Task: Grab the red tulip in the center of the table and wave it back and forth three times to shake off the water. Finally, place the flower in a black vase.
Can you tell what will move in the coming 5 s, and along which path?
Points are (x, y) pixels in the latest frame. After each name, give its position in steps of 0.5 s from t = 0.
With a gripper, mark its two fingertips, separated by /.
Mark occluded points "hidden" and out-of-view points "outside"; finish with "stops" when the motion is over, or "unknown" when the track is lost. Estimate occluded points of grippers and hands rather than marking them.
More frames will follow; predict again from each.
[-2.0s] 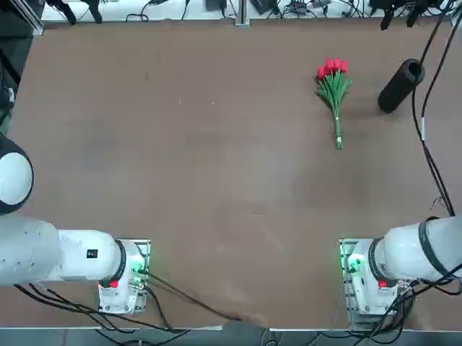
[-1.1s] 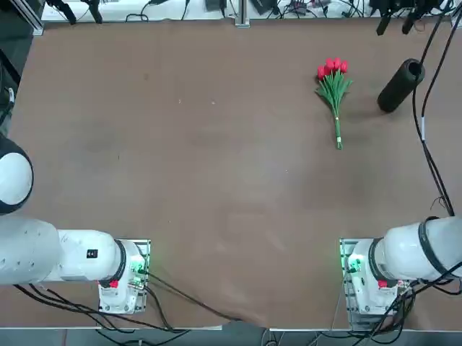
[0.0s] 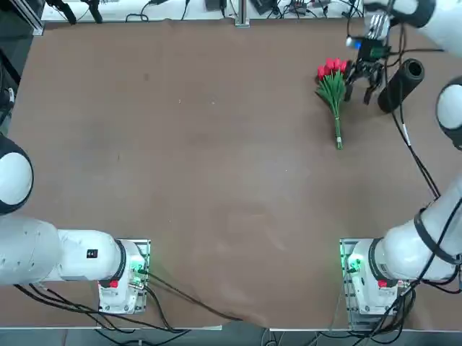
red tulip bouquet: (334, 95) (334, 95) (334, 95) (334, 95) (334, 95) (336, 94) (337, 90) (343, 66) (359, 29) (378, 6) hidden
right gripper: (346, 101)/(366, 104) (331, 110)/(349, 113) (330, 115)/(346, 117) (333, 117)/(349, 118) (332, 119)/(348, 119) (334, 120)/(344, 120) (336, 117)/(341, 117) (339, 91)/(346, 92) (352, 53)/(359, 55) (368, 19)/(377, 20) outside

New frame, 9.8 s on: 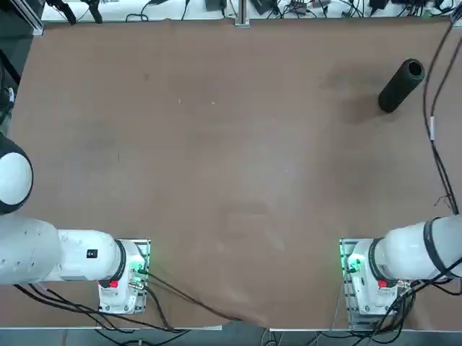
red tulip bouquet: hidden hidden (410, 0) (359, 0) (398, 0) (436, 0) (461, 3) (461, 19) (455, 33) hidden hidden
right gripper: outside outside outside outside outside outside outside (448, 32)/(454, 36) (436, 45)/(442, 49) (426, 55)/(433, 58) (415, 52)/(427, 57)

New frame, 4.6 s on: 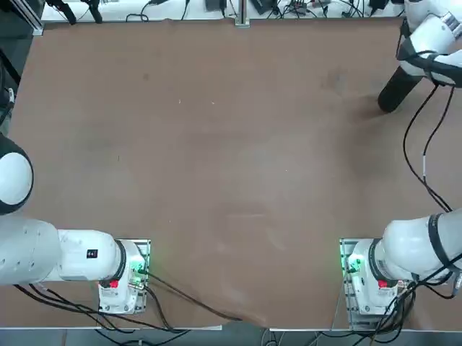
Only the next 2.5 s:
right gripper: (424, 57)/(430, 61) (413, 50)/(425, 56) (402, 43)/(421, 51) (391, 37)/(416, 46) (386, 36)/(412, 43) (384, 36)/(410, 41)

